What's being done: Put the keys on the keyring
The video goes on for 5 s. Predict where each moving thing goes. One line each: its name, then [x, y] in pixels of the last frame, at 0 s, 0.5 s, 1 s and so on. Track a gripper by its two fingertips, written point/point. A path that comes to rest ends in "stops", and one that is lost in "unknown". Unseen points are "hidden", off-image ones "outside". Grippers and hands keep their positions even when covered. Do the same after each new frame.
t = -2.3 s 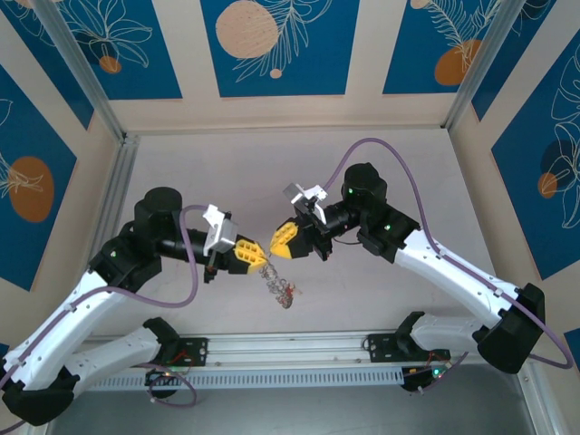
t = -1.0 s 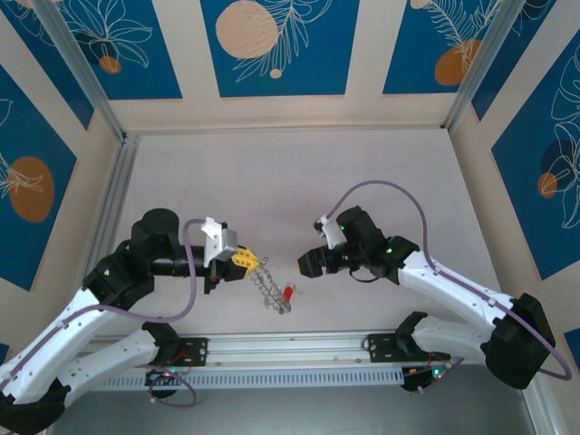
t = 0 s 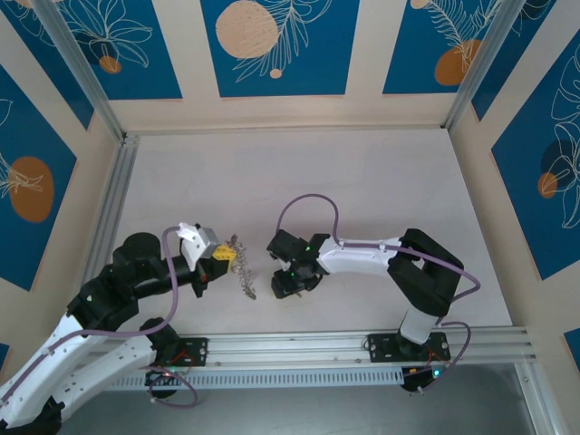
large metal keyring with small rings: [241, 267] [247, 280] [253, 294] stops
key with red tag: [291, 291] [291, 292] [291, 293] [289, 291] [284, 288] [282, 287] stops
robot's left gripper: [236, 254]/[236, 254] [238, 261]/[238, 261] [243, 274]/[243, 274] stops
robot's right gripper: [281, 292]/[293, 286] [288, 293]/[298, 288] [296, 292]/[306, 288] [299, 296]/[304, 293] [291, 286]/[291, 286] [286, 284]/[295, 279] [289, 292]/[297, 281] [287, 287]/[291, 279] [288, 283]/[288, 283] [287, 285]/[293, 274] [282, 282]/[286, 276]

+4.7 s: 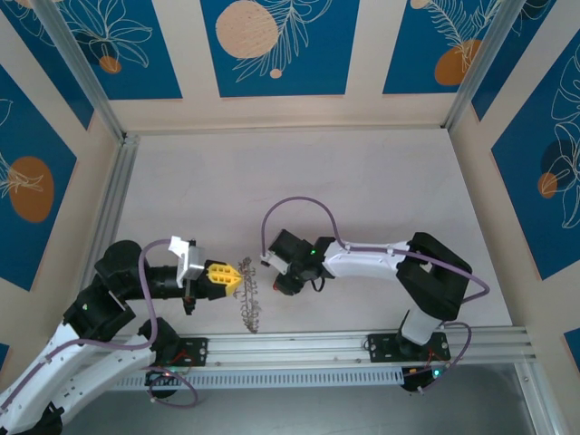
large metal keyring with small rings: [248, 295] [248, 295] [248, 295] [249, 294] [251, 293] [253, 290] [256, 287] [257, 289] [267, 289] [266, 282] [267, 277]
key with red tag: [280, 284] [279, 284] [278, 284] [276, 284] [278, 281] [282, 273] [286, 265] [288, 260] [289, 258] [287, 257] [288, 267]
robot's left gripper: [242, 278]/[242, 278] [242, 278]/[242, 278] [242, 278]/[242, 278] [243, 277]/[243, 277] [244, 276]/[244, 276] [247, 273]/[247, 273] [251, 270]/[251, 271] [252, 272]/[252, 272] [261, 270]/[261, 270] [264, 261]/[264, 261] [264, 256]/[264, 257]
robot's right gripper: [283, 285]/[288, 277] [281, 281]/[285, 275] [281, 280]/[284, 276] [284, 275]/[284, 275] [282, 279]/[282, 279] [288, 265]/[288, 265] [291, 254]/[291, 254] [292, 249]/[292, 249] [294, 248]/[294, 248] [292, 249]/[292, 249] [292, 258]/[292, 258]

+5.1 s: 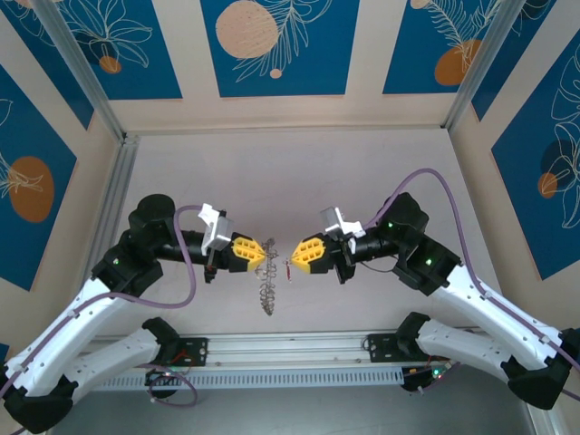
key with red tag: [288, 269] [277, 268] [275, 263] stops
robot's right gripper: [292, 259]/[292, 259] [282, 260]/[282, 260] [280, 254]/[280, 254] stops

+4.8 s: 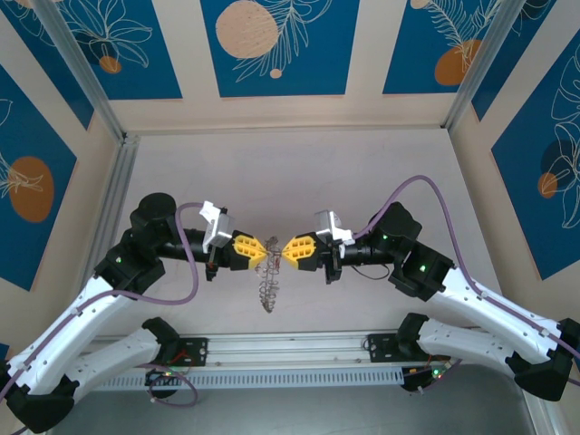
large metal keyring with small rings: [269, 275] [269, 274] [270, 274] [270, 274] [270, 274] [266, 253] [258, 249] [252, 247] [252, 250] stops
key with red tag: [277, 261] [280, 262] [278, 260] [277, 261] [275, 260] [287, 253] [293, 268] [298, 280] [299, 282] stops
robot's left gripper: [265, 253]/[265, 253] [265, 253]/[265, 253] [265, 252]/[265, 253] [265, 252]/[265, 253] [265, 252]/[265, 253] [261, 231]/[261, 232] [250, 228]/[250, 228] [243, 231]/[243, 231] stops
robot's right gripper: [283, 253]/[283, 253] [285, 253]/[285, 253] [283, 252]/[283, 252] [282, 252]/[282, 252] [280, 251]/[280, 251] [289, 244]/[289, 244] [295, 258]/[295, 258] [302, 272]/[302, 272] [305, 277]/[305, 277] [302, 279]/[306, 279] [300, 284]/[306, 282]

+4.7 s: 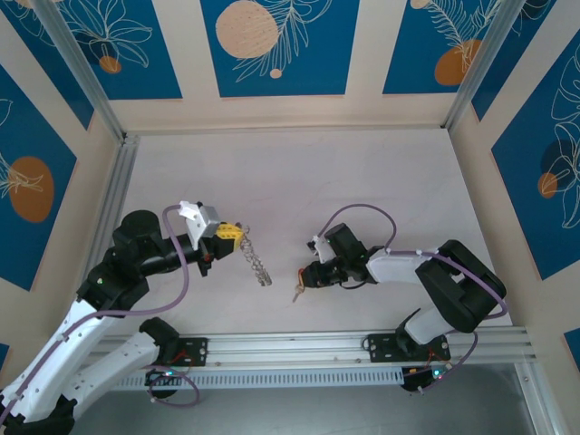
robot's right gripper: [302, 281]/[305, 281] [300, 287]/[308, 285] [300, 287]/[308, 284] [297, 288]/[304, 285] [295, 286]/[302, 282] [294, 288]/[300, 284] [292, 292]/[303, 284] [294, 294]/[305, 286] [304, 297]/[315, 288] [307, 290]/[317, 285] [313, 294]/[322, 294]

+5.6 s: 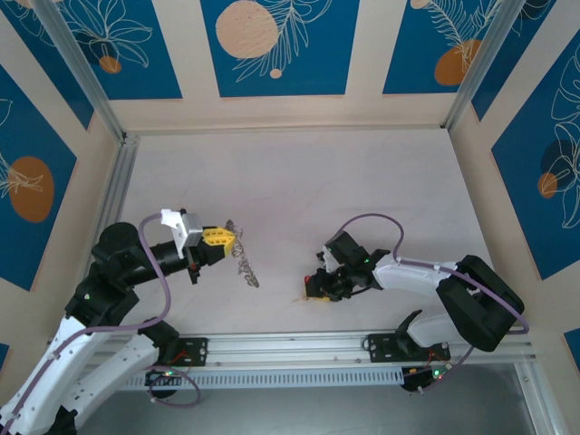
large metal keyring with small rings: [241, 254] [244, 256] [243, 257] [243, 256] [243, 256] [242, 256] [245, 258] [253, 261] [254, 271] [258, 276] [259, 275]
key with red tag: [305, 290] [305, 290] [305, 290] [305, 290] [305, 290] [303, 291] [301, 283] [298, 262] [283, 251] [271, 257] [268, 259]
robot's left gripper: [235, 235]/[235, 235] [235, 235]/[235, 236] [234, 236]/[234, 236] [234, 236]/[234, 236] [234, 236]/[234, 236] [234, 236]/[234, 236] [234, 236]/[234, 236] [242, 238]/[242, 238] [248, 251]/[248, 251] stops
robot's right gripper: [307, 295]/[314, 296] [309, 293]/[316, 295] [310, 294]/[315, 296] [309, 294]/[314, 295] [309, 294]/[313, 295] [309, 294]/[312, 295] [303, 284]/[303, 284] [306, 261]/[306, 261] [284, 243]/[284, 243] [278, 241]/[278, 241] [270, 255]/[270, 255]

